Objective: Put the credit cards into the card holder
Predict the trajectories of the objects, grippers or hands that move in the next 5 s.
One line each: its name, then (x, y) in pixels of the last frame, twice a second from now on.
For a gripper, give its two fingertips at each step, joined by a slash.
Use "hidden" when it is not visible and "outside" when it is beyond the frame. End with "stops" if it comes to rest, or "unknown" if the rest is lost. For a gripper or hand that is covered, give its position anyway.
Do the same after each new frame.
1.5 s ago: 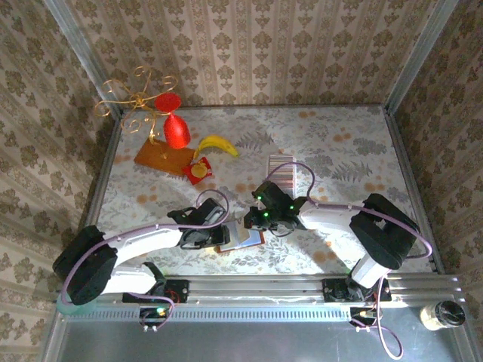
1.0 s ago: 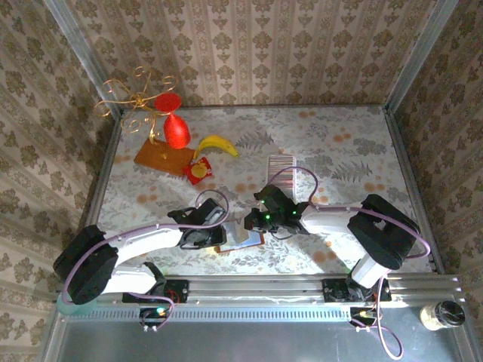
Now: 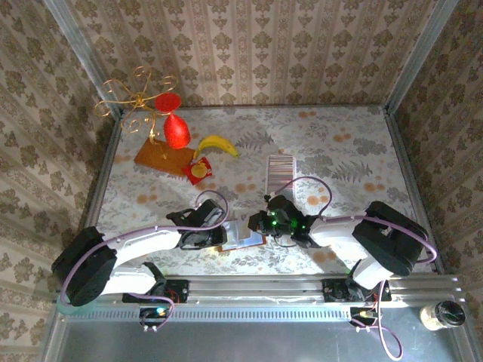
gold credit card: (244, 228) (243, 229) (241, 231) (240, 232) (239, 233) (239, 234) (237, 233) (238, 236) (236, 236) stops
robot's left gripper: (217, 238)/(223, 237) (217, 238)/(223, 237) (217, 238)/(223, 237) (216, 239)/(224, 238) (209, 240)/(219, 238) (207, 240)/(215, 238) stops
robot's right gripper: (249, 224)/(249, 224) (246, 227)/(247, 227) (247, 228)/(247, 228) (245, 229)/(245, 229) (245, 231)/(245, 231) (244, 231)/(244, 231) (242, 231)/(242, 231) (244, 234)/(244, 234) (241, 233)/(241, 233) (240, 234)/(240, 234) (236, 234)/(236, 234)

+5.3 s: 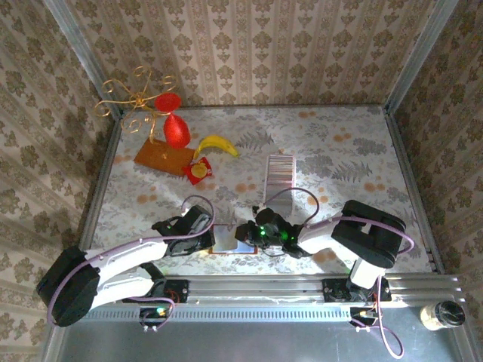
robot's right gripper: (235, 235)/(236, 236) (232, 237)/(235, 237) (231, 235)/(239, 237) (232, 236)/(238, 237) (225, 236)/(230, 237) (233, 236)/(237, 237) (227, 235)/(231, 235) (232, 235)/(240, 235) (247, 243)/(257, 244) stops

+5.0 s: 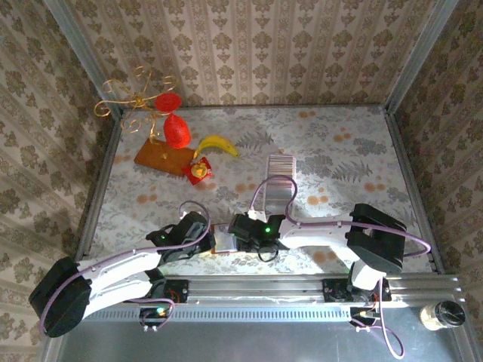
robot's left gripper: (211, 240)/(213, 240) (211, 241)/(213, 240) (211, 241)/(214, 240) (212, 241)/(214, 240) (212, 241)/(214, 240) (212, 241)/(215, 240) (209, 248)/(212, 247) (199, 249)/(202, 248) stops
robot's right gripper: (244, 243)/(255, 243) (238, 242)/(250, 243) (230, 241)/(241, 242) (227, 240)/(238, 242) (223, 237)/(234, 239) (220, 235)/(231, 238) (216, 235)/(226, 237) (214, 234)/(224, 238) (217, 234)/(224, 238) (221, 233)/(229, 237) (229, 236)/(238, 239)

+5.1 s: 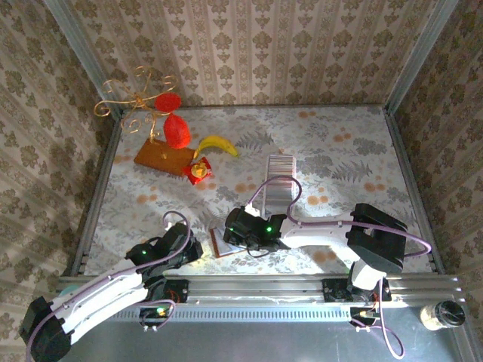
gold credit card: (224, 241) (224, 241) hidden hidden hidden hidden (227, 241) (233, 240) (235, 237) hidden hidden
robot's left gripper: (198, 248)/(200, 248) (199, 249)/(200, 248) (200, 237)/(202, 236) (216, 222)/(217, 222) (221, 226)/(221, 226) (223, 230)/(223, 230) (227, 229)/(227, 229) (239, 231)/(239, 231) (236, 232)/(236, 232) (228, 244)/(228, 244) (217, 238)/(218, 238)
robot's right gripper: (229, 236)/(238, 239) (229, 237)/(241, 240) (224, 239)/(235, 242) (222, 238)/(233, 241) (223, 239)/(234, 242) (223, 238)/(234, 241) (229, 234)/(243, 235) (260, 219)/(274, 215) (273, 216)/(281, 202) (277, 213)/(280, 195) (276, 211)/(276, 193)

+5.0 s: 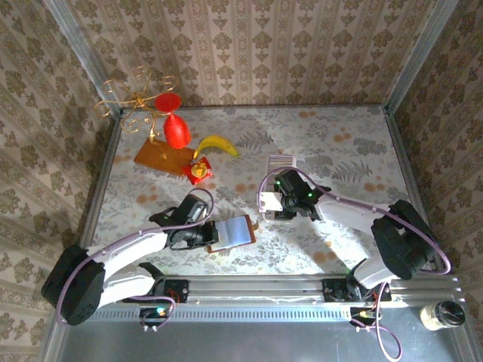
grey-beige credit card: hidden hidden hidden hidden hidden (249, 217) (242, 221) (235, 226) stops
robot's left gripper: (217, 238)/(217, 238) (209, 236)/(211, 236) (207, 238)/(209, 237) (207, 237)/(208, 237) (201, 241)/(208, 238) (199, 242)/(213, 236) (203, 240)/(216, 236) (204, 240)/(213, 237) (205, 240)/(211, 239) (206, 239)/(210, 238) (209, 238)/(212, 237)
robot's right gripper: (276, 211)/(276, 194) (276, 208)/(275, 199) (276, 206)/(276, 201) (277, 204)/(277, 202) (274, 205)/(274, 205) (245, 218)/(246, 218) (236, 223)/(237, 223) stops

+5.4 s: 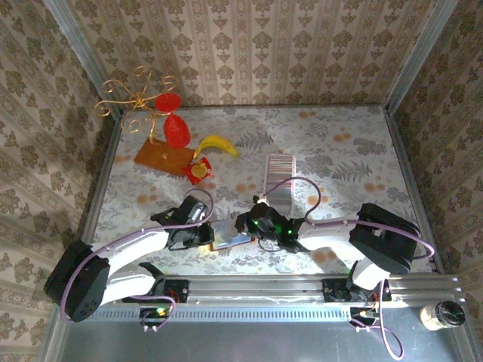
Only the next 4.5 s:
grey-beige credit card: (232, 225) (232, 230) (232, 235) (232, 234) (232, 233) (233, 232) (237, 230) (234, 224) (231, 230) (232, 234)
robot's right gripper: (238, 222)/(238, 222) (236, 224)/(236, 224) (239, 232)/(239, 232) (236, 232)/(236, 232) (234, 229)/(234, 229) (237, 227)/(237, 227) (242, 226)/(242, 226) (239, 221)/(239, 221) (236, 226)/(236, 226) (237, 231)/(237, 231)

